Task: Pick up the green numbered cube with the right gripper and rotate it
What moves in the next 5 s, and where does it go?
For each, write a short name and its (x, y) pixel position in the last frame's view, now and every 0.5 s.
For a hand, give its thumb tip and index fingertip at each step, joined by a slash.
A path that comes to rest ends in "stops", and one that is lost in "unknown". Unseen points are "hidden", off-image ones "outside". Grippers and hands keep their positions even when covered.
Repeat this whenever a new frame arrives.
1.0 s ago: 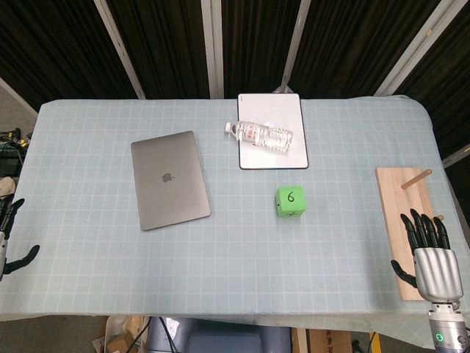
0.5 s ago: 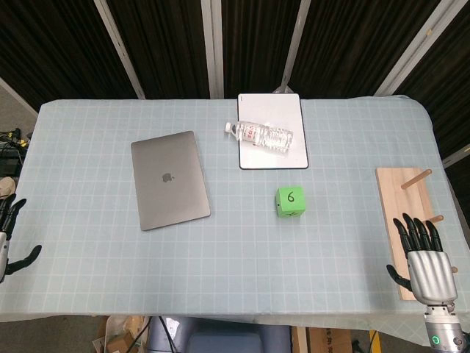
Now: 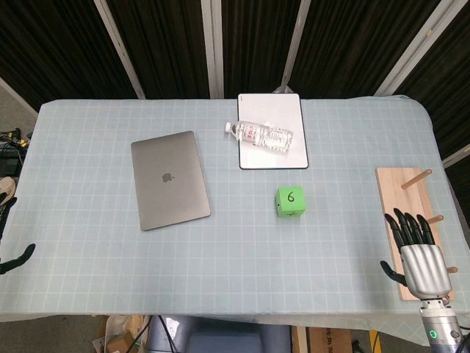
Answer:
green numbered cube: (291, 201) (291, 201) (291, 201) (291, 201) (291, 201) (290, 201) (286, 202) (278, 205) (271, 211) (266, 215) (264, 222)
right robot hand: (382, 262)/(386, 215) (368, 227)/(358, 200) (357, 211)/(348, 197) (336, 204)/(328, 190) (322, 203)/(315, 188) (312, 203)/(305, 188) (304, 204)/(297, 188) (295, 206)/(286, 188) (281, 212)/(271, 194) (271, 217)/(259, 199) (267, 223)/(255, 207)

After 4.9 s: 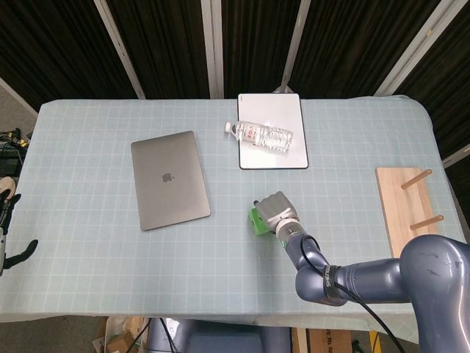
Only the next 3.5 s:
green numbered cube: (264, 220) (264, 228) (267, 234) stops
right robot hand: (267, 221)/(256, 204) (264, 232)/(252, 215) (263, 243)/(250, 229) (264, 252)/(252, 238) (255, 243)/(237, 221) (301, 251)/(291, 220) (348, 258)/(345, 220) (385, 263)/(389, 220)

